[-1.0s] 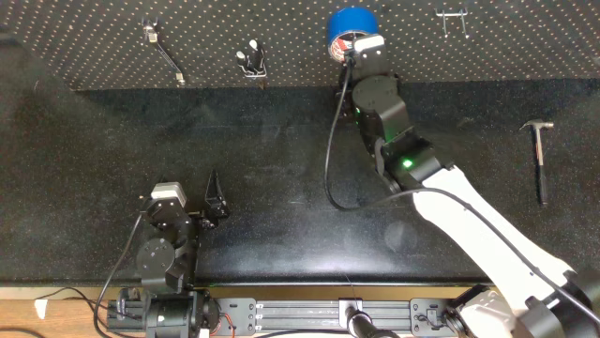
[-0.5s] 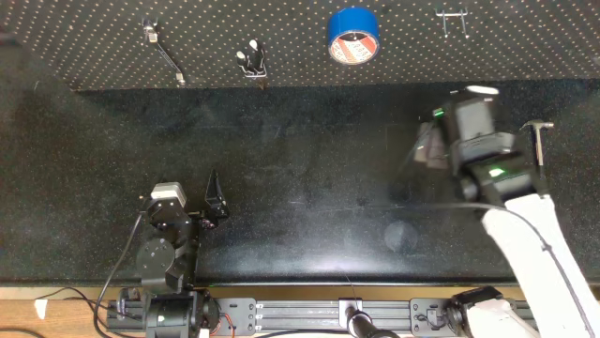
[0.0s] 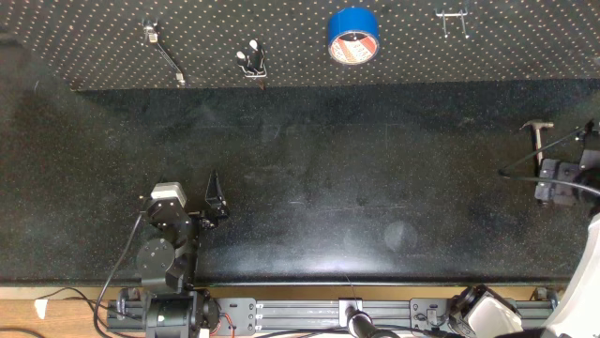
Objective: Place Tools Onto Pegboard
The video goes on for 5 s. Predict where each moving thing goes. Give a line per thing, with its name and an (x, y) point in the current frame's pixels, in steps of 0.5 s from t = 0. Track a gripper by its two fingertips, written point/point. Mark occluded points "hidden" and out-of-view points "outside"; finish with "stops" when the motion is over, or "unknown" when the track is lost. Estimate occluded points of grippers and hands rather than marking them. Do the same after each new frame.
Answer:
claw hammer with black handle: (540, 160) (540, 160) (540, 160) (542, 160) (545, 160) (536, 91) (491, 51) (458, 47) (451, 48) (448, 41) (448, 41)
right gripper: (538, 180)/(587, 188) (527, 178)/(572, 178) (518, 177)/(559, 176) (538, 177)/(547, 177) (542, 177)/(551, 176) (527, 123)/(537, 123) (482, 91)/(492, 91) (451, 84)/(463, 83) (446, 87)/(471, 82) (444, 92)/(500, 82) (481, 161)/(554, 151)

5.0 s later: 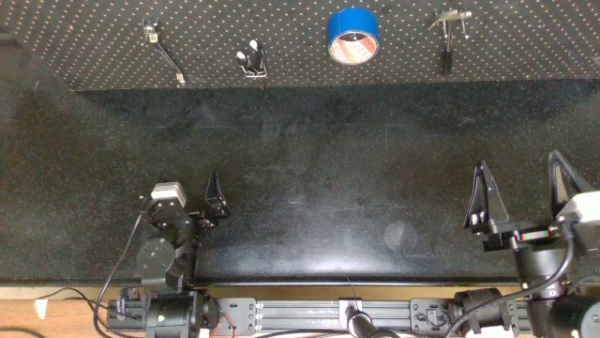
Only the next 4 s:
right gripper: (481, 161)/(554, 151) (457, 157)/(517, 158) (461, 164)/(518, 169) (466, 164)/(524, 168) (451, 166)/(509, 166) stops

